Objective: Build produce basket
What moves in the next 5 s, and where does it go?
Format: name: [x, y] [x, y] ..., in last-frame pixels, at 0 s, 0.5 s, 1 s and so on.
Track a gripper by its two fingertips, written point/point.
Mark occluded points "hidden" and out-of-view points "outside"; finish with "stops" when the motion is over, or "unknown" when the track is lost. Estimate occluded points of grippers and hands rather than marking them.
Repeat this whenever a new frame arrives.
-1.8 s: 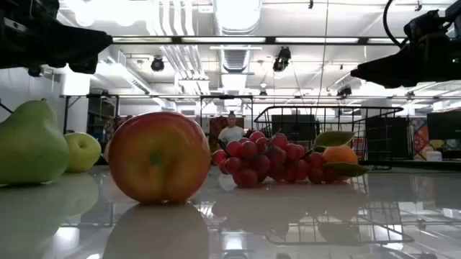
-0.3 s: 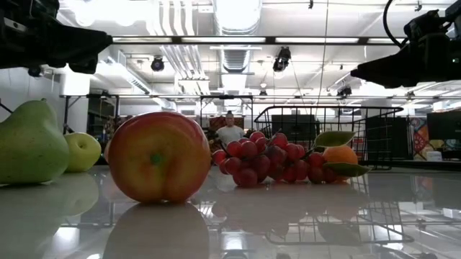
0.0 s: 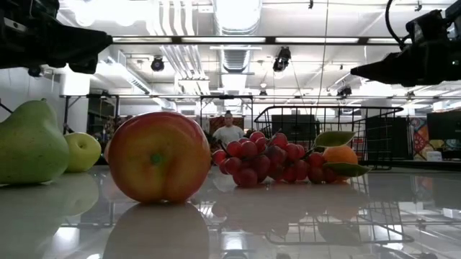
robot's left gripper: [110, 50]/[107, 49] [111, 42]/[108, 41] [108, 11]/[105, 7] outside outside outside outside outside stops
robot's right gripper: [357, 91]/[350, 89] [355, 80]/[351, 95] [353, 72]/[350, 88] [350, 68]/[349, 85] [356, 26]/[348, 50] outside/[331, 20] [350, 20]/[353, 48] [445, 86]/outside outside outside outside

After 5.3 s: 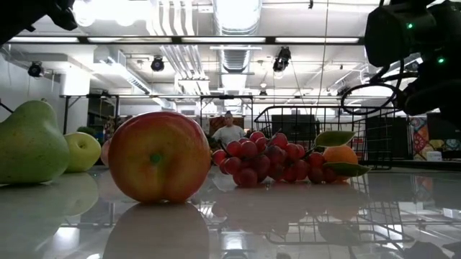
dark round fruit: hidden hidden hidden [284, 115] [290, 139] hidden hidden hidden hidden hidden hidden
robot's left gripper: outside outside outside outside outside outside outside outside [153, 23]/[154, 21] [116, 74]/[118, 73] [76, 97]/[84, 96]
robot's right gripper: outside [399, 84]/[409, 98] [269, 46]/[275, 59] [281, 115]/[291, 120] [282, 143]/[292, 145] [281, 141]/[294, 143] [290, 113]/[299, 116] [293, 57]/[294, 63] [309, 36]/[307, 42] [316, 48]/[313, 53] [319, 63]/[315, 68]

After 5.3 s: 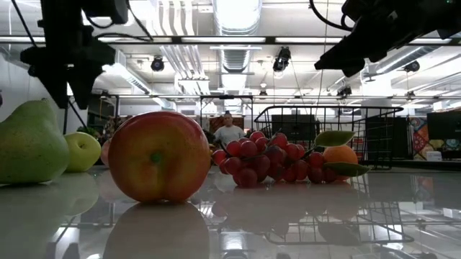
green apple: [80, 152] [80, 152] [81, 152] [84, 152] [147, 99] [191, 65] [221, 56] [242, 64] [248, 61] [249, 59] [253, 61]
robot's left gripper: [63, 108]/[80, 110] [63, 128]/[80, 132] [65, 141]/[82, 146] [73, 145]/[86, 147] [134, 103]/[147, 95] [183, 68]/[193, 49] [210, 66]/[219, 43] [233, 75]/[241, 50] [236, 72]/[244, 48] [237, 69]/[246, 43] [237, 71]/[247, 41]
robot's right gripper: [320, 62]/[316, 67] [320, 62]/[316, 67] [320, 62]/[316, 68] [320, 62]/[316, 68] [316, 42]/[311, 48] [301, 11]/[296, 17] [275, 11]/[269, 23] [257, 36]/[252, 41] [256, 50]/[251, 52] stops

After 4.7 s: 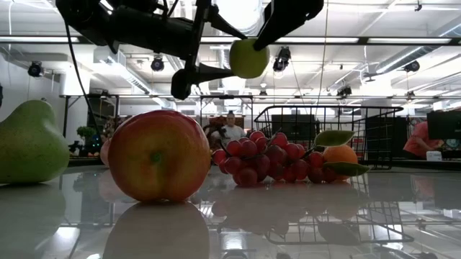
green apple: [249, 58] [255, 63] [270, 64] [307, 98] [326, 130] [324, 147] [323, 154] stops
robot's left gripper: [237, 70]/[247, 40] [237, 68]/[246, 38] [232, 55]/[242, 29] [225, 33]/[233, 7] [225, 33]/[233, 8] [225, 33]/[233, 8] [224, 36]/[233, 11] [224, 39]/[233, 15] [210, 75]/[222, 66] [181, 121]/[180, 124] [176, 144]/[173, 151]
robot's right gripper: [255, 50]/[252, 52] [260, 53]/[259, 57] [272, 55]/[277, 62] [305, 96]/[318, 99] [320, 125]/[336, 126] [315, 141]/[331, 141] [315, 145]/[333, 143] [315, 121]/[332, 121] [310, 78]/[319, 83] [315, 47]/[318, 58] [321, 38]/[318, 52]

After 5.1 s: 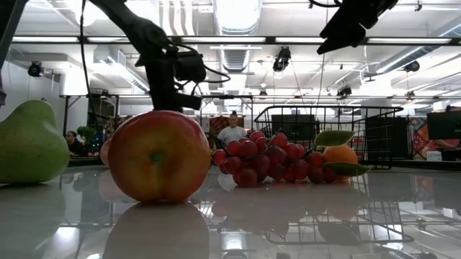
oblong yellow fruit: hidden hidden hidden [215, 71] [234, 27] [250, 33] [253, 29] [254, 31] [269, 45] [304, 75] [327, 104]
robot's left gripper: [175, 145]/[172, 152] [172, 150]/[170, 155] [172, 148]/[172, 151] [208, 66]/[209, 66] [225, 31]/[228, 28] [241, 37]/[245, 33] [243, 31]/[248, 27] [243, 33]/[249, 26] [240, 41]/[249, 32] [222, 52]/[231, 46] [222, 49]/[230, 43]
robot's right gripper: [321, 39]/[318, 53] [320, 45]/[318, 59] [318, 49]/[316, 62] [283, 26]/[284, 39] [258, 5]/[262, 22] outside/[254, 18] [248, 5]/[254, 22] [249, 12]/[252, 20] [259, 21]/[262, 28] [292, 66]/[296, 69] [316, 107]/[316, 106]

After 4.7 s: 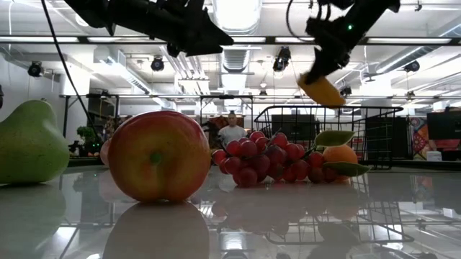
oblong yellow fruit: [321, 91] [330, 112] [339, 134] [340, 144] [339, 152] stops
robot's left gripper: [222, 49]/[230, 43] [221, 50]/[230, 44] [221, 53]/[230, 47] [221, 53]/[230, 47] [219, 57]/[228, 51] [182, 97]/[198, 95] [134, 120]/[150, 125] [121, 127]/[138, 132] [122, 127]/[138, 132] [121, 129]/[139, 134] [108, 136]/[131, 144]
robot's right gripper: [307, 86]/[309, 86] [316, 116]/[314, 116] [326, 135]/[323, 137] [328, 139]/[324, 142] [326, 126]/[324, 129] [317, 79]/[316, 84] [303, 44]/[298, 53] [299, 55]/[294, 64] stops

